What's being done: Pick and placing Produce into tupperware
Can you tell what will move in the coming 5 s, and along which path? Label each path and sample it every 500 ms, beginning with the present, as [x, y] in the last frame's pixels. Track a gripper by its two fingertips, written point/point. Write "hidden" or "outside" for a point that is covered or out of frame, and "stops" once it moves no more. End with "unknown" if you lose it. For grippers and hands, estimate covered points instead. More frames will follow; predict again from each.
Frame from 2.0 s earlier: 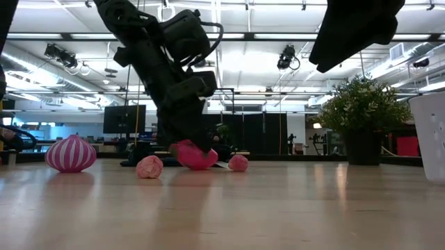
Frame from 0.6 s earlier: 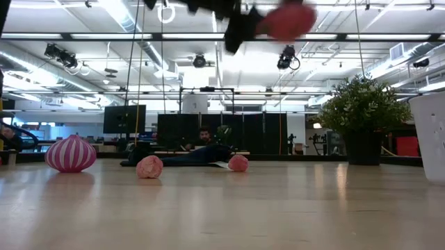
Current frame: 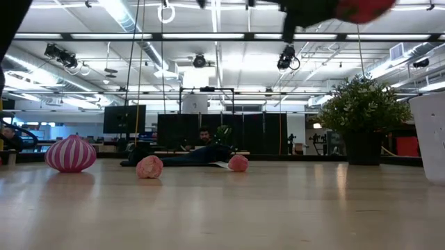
pink dragon fruit: [363, 4] hidden hidden hidden hidden [442, 83] [442, 83] hidden hidden hidden hidden
robot's left gripper: [371, 1]/outside outside outside outside outside outside outside outside [413, 29]/outside [202, 56]/[193, 35] [137, 66]/[125, 61]
robot's right gripper: outside outside outside outside outside outside outside outside outside outside [297, 14]/[300, 32]

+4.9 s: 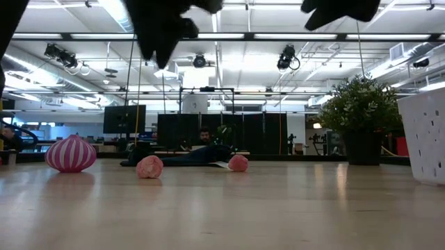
purple striped onion: [71, 154] [71, 154] [71, 154] [71, 154] [71, 154] [71, 154] [72, 154] [78, 155] [91, 149] [150, 84] [225, 7]
robot's left gripper: [158, 68]/[145, 60] [99, 80]/[94, 75] [64, 127]/[61, 124] [61, 138]/[61, 136] [74, 129]/[66, 120] [82, 121]/[73, 108] [82, 137]/[71, 128] [83, 157]/[72, 155] [92, 156]/[81, 151] [161, 89]/[152, 67] [216, 1]/outside
robot's right gripper: [304, 11]/[307, 28] outside outside/[248, 19] [243, 9]/[243, 27] [241, 12]/[241, 30] [242, 10]/[242, 29] [241, 10]/[242, 29] [242, 11]/[243, 30] [243, 11]/[243, 31] [290, 14]/[289, 34] outside

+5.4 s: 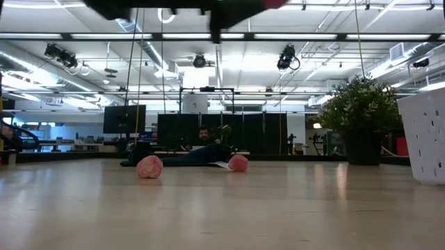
purple striped onion: [275, 1] hidden hidden [444, 72] [442, 77] [441, 70] [442, 65] [443, 71] [443, 77] hidden [438, 132]
robot's left gripper: [274, 2]/outside outside outside outside outside outside outside [442, 67]/outside outside outside outside

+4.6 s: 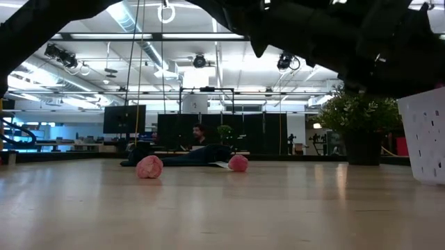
purple striped onion: hidden [438, 136] [438, 154] stops
small dark pink lychee: [238, 163] [238, 163] [238, 163] [238, 163] [238, 163] [238, 163] [238, 163] [239, 163] [246, 163] [260, 146] [319, 74]
robot's left gripper: outside outside [419, 18]/outside [212, 48]/[205, 32] [174, 46]/[171, 38] outside outside stops
robot's right gripper: outside outside outside outside [282, 9]/[294, 25] [230, 122]/[244, 126] [223, 142]/[236, 143] [226, 154]/[239, 153] [232, 175]/[246, 173] [243, 172]/[251, 171] [338, 57]/[342, 63]

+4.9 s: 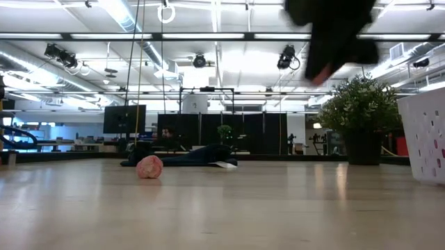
robot's right gripper: [303, 88]/[307, 93] outside outside outside [229, 24]/[243, 45] [150, 117]/[167, 129] [137, 123]/[156, 133] [140, 127]/[158, 136] [138, 123]/[156, 133] [138, 123]/[156, 134] [134, 115]/[152, 126]

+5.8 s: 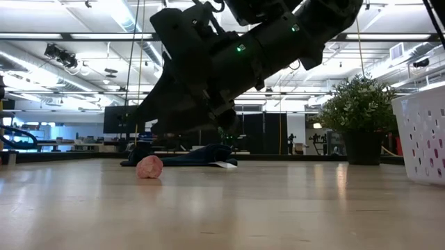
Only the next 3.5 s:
small light pink lychee: [149, 167] [146, 168] [184, 123] [248, 56] hidden hidden hidden hidden
robot's left gripper: outside outside outside outside outside outside outside [45, 89]/[40, 88]
robot's right gripper: [133, 117]/[151, 129] [119, 165]/[140, 169] [145, 150]/[154, 153] [368, 39]/[371, 49] outside [331, 18]/[342, 49] [127, 79]/[149, 103] [122, 39]/[140, 66]

